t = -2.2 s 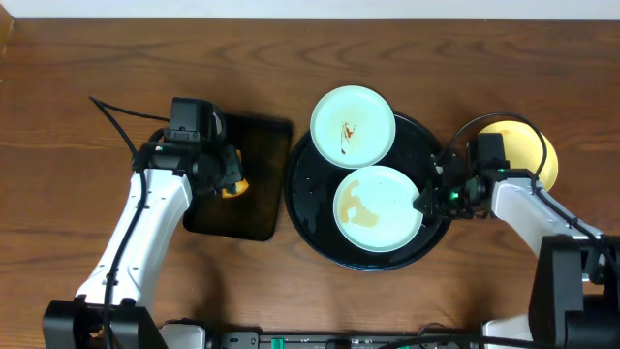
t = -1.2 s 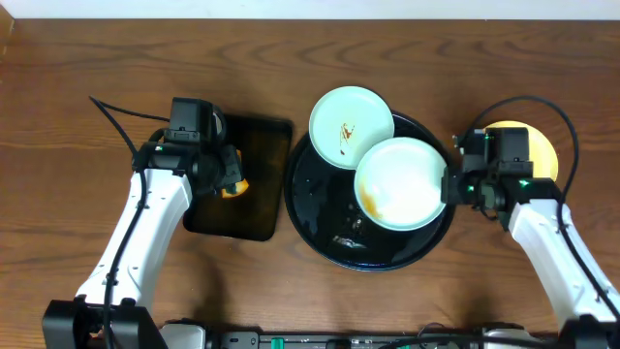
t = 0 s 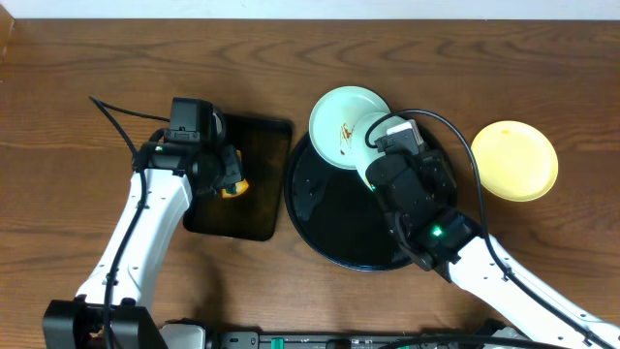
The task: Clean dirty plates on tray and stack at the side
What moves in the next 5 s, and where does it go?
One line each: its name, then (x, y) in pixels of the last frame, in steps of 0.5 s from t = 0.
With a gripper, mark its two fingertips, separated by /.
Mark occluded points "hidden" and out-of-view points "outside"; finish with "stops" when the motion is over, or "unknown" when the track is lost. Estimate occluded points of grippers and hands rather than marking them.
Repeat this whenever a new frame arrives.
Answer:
pale green plate with yellowish puddle: (390, 157) (402, 154) (451, 144) (497, 140) (507, 151) (516, 161) stops
pale green plate with sauce streaks: (352, 127) (352, 127) (352, 127) (352, 127) (352, 127) (352, 127) (352, 127) (351, 128) (344, 149) (363, 179) (364, 180)
robot's left gripper: (226, 173)/(228, 172) (226, 173)/(228, 172) (226, 173)/(228, 172) (226, 173)/(228, 172) (226, 173)/(228, 172) (226, 173)/(228, 172) (226, 173)/(228, 172) (226, 173)/(228, 172) (226, 173)/(228, 172) (231, 171)/(233, 170) (238, 191)/(240, 191)
robot's right gripper: (425, 145)/(425, 145) (429, 145)/(429, 145) (492, 139)/(492, 139) (571, 162)/(571, 162) (560, 157)/(570, 168) (447, 139)/(466, 141) (395, 118)/(418, 117) (383, 134)/(399, 136) (385, 154)/(385, 154) (406, 181)/(406, 181) (407, 182)/(407, 182)

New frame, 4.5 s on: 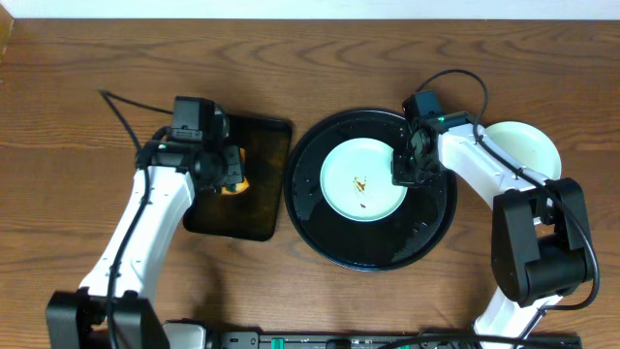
yellow and green sponge: (233, 172) (239, 182) (244, 189) (245, 184) (238, 159) (230, 134) (226, 122) (223, 113) (222, 113) (229, 118) (267, 133)
robot's left gripper: (229, 170)/(231, 170) (239, 191)/(241, 191) (247, 186)/(249, 186) (237, 188)/(239, 188) (238, 161)/(240, 161) (225, 138)/(227, 138) (215, 114)/(217, 114) (214, 113)/(216, 113) (214, 113)/(216, 113) (215, 131)/(217, 131) (234, 165)/(236, 165)

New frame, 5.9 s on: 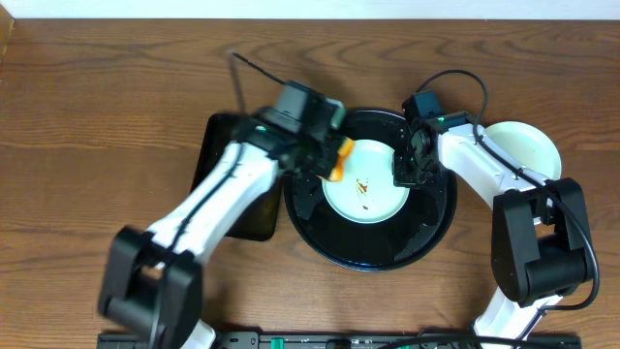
pale green plate with sauce streaks: (365, 181) (366, 181) (367, 182) (367, 183) (366, 183) (374, 175) (396, 155) (406, 150) (416, 145) (436, 147) (471, 159)
yellow and green sponge: (335, 159) (376, 189) (369, 192) (335, 171) (289, 162) (252, 166) (248, 174) (241, 174) (234, 174) (232, 175) (240, 176)
robot's left gripper: (337, 161)/(338, 161) (374, 188)/(375, 189) (364, 186)/(365, 187) (340, 165)/(341, 165) (267, 152)/(269, 152) (245, 170)/(247, 170) (245, 172)/(246, 172) (244, 179)/(246, 178) (240, 182)/(241, 182) (210, 165)/(211, 164) (228, 166)/(230, 166)
robot's right gripper: (408, 183)/(408, 183) (408, 183)/(408, 183) (409, 184)/(409, 184) (409, 185)/(411, 185) (402, 181)/(412, 182) (406, 184)/(406, 184) (440, 148)/(440, 148) (455, 124)/(455, 124) (457, 123)/(457, 123) (460, 118)/(460, 118) (512, 120)/(512, 120)

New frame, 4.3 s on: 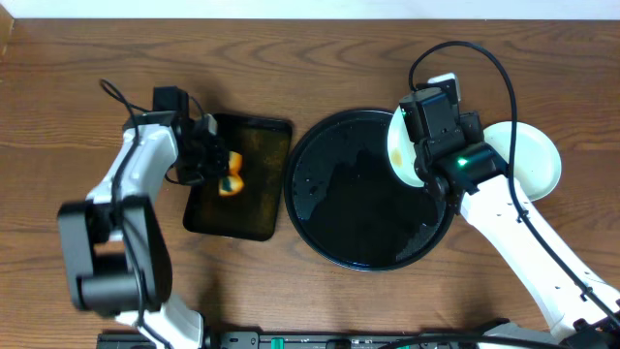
pale green plate with sauce streaks: (421, 142) (457, 154) (492, 167) (512, 166) (515, 162) stops
yellow and green sponge: (230, 174) (237, 176) (244, 177) stops
robot's left gripper: (223, 173)/(224, 172) (216, 167)/(218, 167) (239, 167)/(241, 167) (240, 178)/(247, 178) (234, 172)/(252, 173) (228, 170)/(254, 171) (199, 191)/(238, 189) (187, 204)/(229, 201) (176, 221)/(221, 219) stops
robot's right gripper: (458, 119)/(458, 119) (482, 118)/(482, 118) (559, 140)/(559, 140) (558, 150)/(560, 151) (523, 146)/(534, 152) (508, 145)/(523, 152) (430, 160)/(475, 157) (439, 182)/(487, 180) (450, 217)/(502, 214) (460, 220)/(513, 220) (471, 218)/(527, 221)

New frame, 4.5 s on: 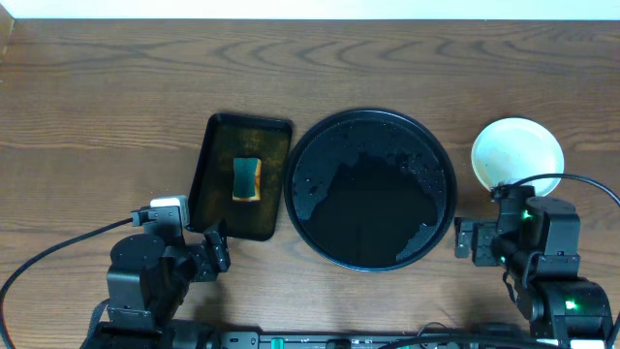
robot's left gripper: (177, 223)/(221, 222) (177, 223)/(222, 222) (178, 224)/(222, 222) (178, 224)/(222, 222) (178, 224)/(223, 222) (178, 224)/(223, 222) (178, 224)/(223, 222) (166, 226)/(210, 222) (170, 197)/(213, 195) (174, 198)/(217, 199) (174, 198)/(217, 199)
robot's right gripper: (460, 220)/(513, 220) (471, 218)/(527, 221) (466, 181)/(525, 177) (452, 199)/(506, 194) (448, 201)/(501, 196) stops

